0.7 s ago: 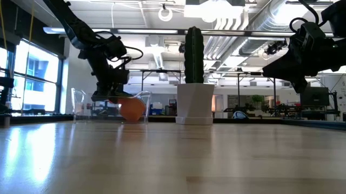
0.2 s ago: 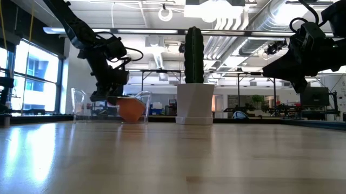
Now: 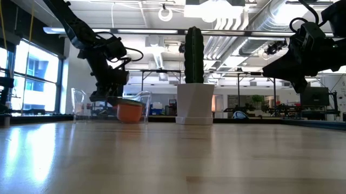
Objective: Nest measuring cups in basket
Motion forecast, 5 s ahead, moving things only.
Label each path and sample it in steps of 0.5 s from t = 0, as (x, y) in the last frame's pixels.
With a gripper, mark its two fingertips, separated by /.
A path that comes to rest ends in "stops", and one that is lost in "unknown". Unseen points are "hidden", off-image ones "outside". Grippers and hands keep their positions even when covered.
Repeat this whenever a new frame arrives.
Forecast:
robot's left gripper: (118, 100)/(116, 105) (115, 96)/(113, 100) (125, 75)/(126, 78) (137, 61)/(136, 60) (128, 43)/(125, 41) (126, 21)/(122, 19) (104, 35)/(102, 33) (87, 38)/(84, 36) (76, 41)/(73, 39) (77, 47)/(74, 46) (78, 47)/(76, 46)

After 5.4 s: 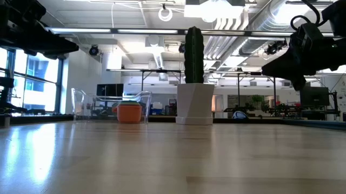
robot's right gripper: (261, 70)/(261, 73) (265, 34)/(262, 38) (268, 33)/(266, 37) (268, 45)/(266, 48) (268, 49)/(266, 52) stops

